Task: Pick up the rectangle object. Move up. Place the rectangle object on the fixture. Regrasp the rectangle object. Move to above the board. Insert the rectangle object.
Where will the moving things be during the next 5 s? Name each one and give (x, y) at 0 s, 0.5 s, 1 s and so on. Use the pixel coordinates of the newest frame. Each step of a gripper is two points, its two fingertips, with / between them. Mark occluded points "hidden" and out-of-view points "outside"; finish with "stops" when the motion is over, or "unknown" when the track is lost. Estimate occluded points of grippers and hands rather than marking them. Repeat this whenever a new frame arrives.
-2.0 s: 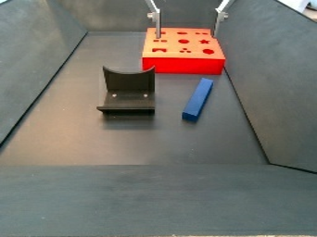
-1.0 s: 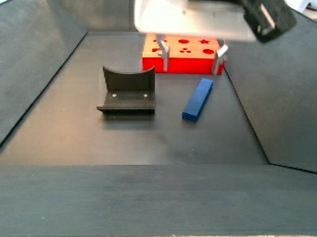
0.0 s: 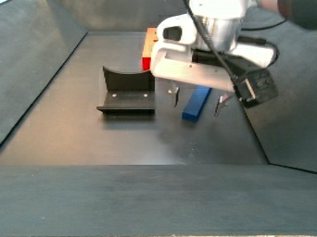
blue rectangular block: (198, 99) (198, 100) (199, 99) (200, 97) (201, 94) (204, 81) (208, 61) (212, 41) (198, 22) (184, 7) (168, 11)
gripper: (177, 105)/(213, 113) (177, 109)/(213, 117) (187, 111)/(203, 115) (190, 111)/(206, 115) (190, 108)/(206, 112) (191, 94)/(208, 98) (193, 77)/(211, 81) (197, 52)/(217, 56) (190, 25)/(211, 29) (171, 10)/(192, 13) (152, 2)/(173, 5)

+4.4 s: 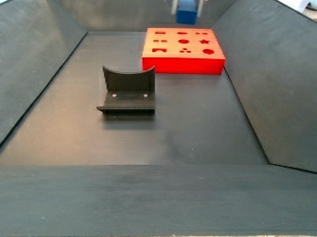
blue rectangular block: (187, 6) (171, 10) (155, 14) (140, 18) (131, 24) (128, 42) (130, 64) (131, 75) stops
gripper: (174, 12)/(195, 15) (157, 4)/(177, 6) (141, 10)/(162, 12) (129, 30)/(150, 31) (118, 30)/(139, 30) (119, 54)/(138, 54) (120, 82)/(137, 81) (119, 96)/(135, 95) (106, 86)/(143, 85) (101, 62)/(142, 61) (98, 36)/(139, 35)

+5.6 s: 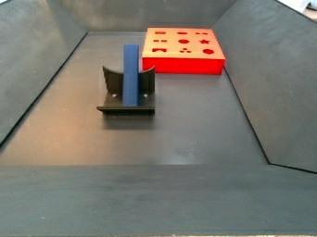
blue rectangular block: (131, 76) (131, 76) (131, 76) (131, 76) (131, 76) (131, 76) (131, 76) (131, 76) (130, 75) (126, 63) (119, 38)
gripper: outside outside outside outside outside outside (107, 18)/(147, 15) (110, 46)/(147, 43) (113, 67)/(147, 65) (119, 55)/(135, 54) (112, 29)/(129, 29)

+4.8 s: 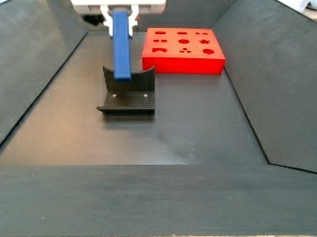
blue rectangular block: (121, 46) (115, 25) (109, 4) hidden hidden hidden hidden hidden hidden hidden hidden
gripper: (115, 39)/(131, 39) (108, 8)/(126, 9) outside outside outside outside outside outside outside outside outside

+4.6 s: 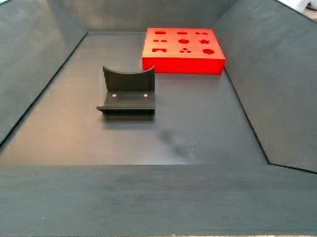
blue rectangular block: hidden hidden hidden (152, 7) (154, 9) (156, 10) (158, 10) (160, 11) stops

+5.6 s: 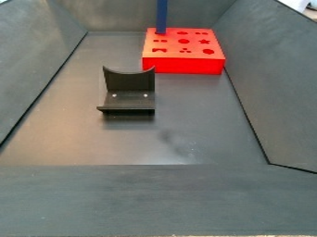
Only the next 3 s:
blue rectangular block: (162, 12) (162, 12) (162, 12) (162, 14) (163, 16) (158, 20) (157, 24)
gripper: outside outside outside (156, 0)/(168, 0) (157, 4)/(168, 4) (153, 9)/(164, 9) (151, 15)/(162, 15)

